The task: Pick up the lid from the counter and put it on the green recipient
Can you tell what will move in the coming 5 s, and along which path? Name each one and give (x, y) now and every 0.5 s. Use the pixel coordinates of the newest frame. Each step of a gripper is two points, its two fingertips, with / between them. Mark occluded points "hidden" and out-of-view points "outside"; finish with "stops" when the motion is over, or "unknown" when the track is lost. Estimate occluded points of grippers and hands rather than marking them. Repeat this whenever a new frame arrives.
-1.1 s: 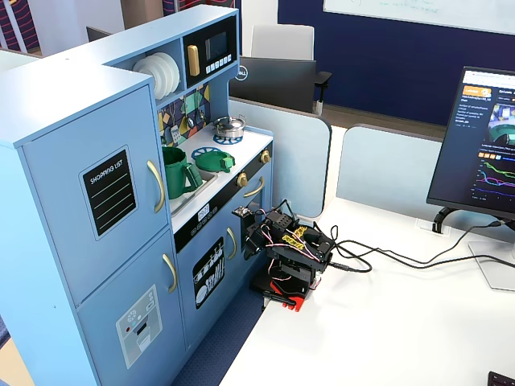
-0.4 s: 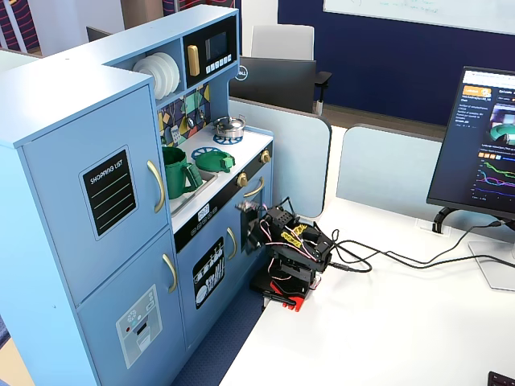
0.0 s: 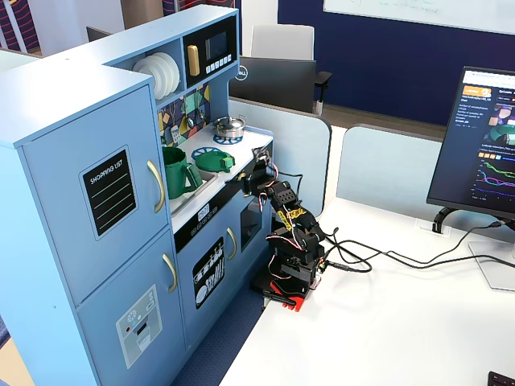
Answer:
green lid: (214, 161) (214, 161) (213, 158) (210, 154) (194, 134) (176, 137) (172, 145) (172, 150) stops
black robot gripper: (228, 184)/(225, 182) (221, 174)/(229, 170) (218, 165)/(230, 161) (218, 159)/(227, 153) (204, 139)/(213, 132) (187, 141)/(196, 133) (180, 147)/(191, 138) (177, 151)/(190, 141) (189, 164)/(203, 152) (225, 207)/(232, 198) (241, 256)/(240, 253)

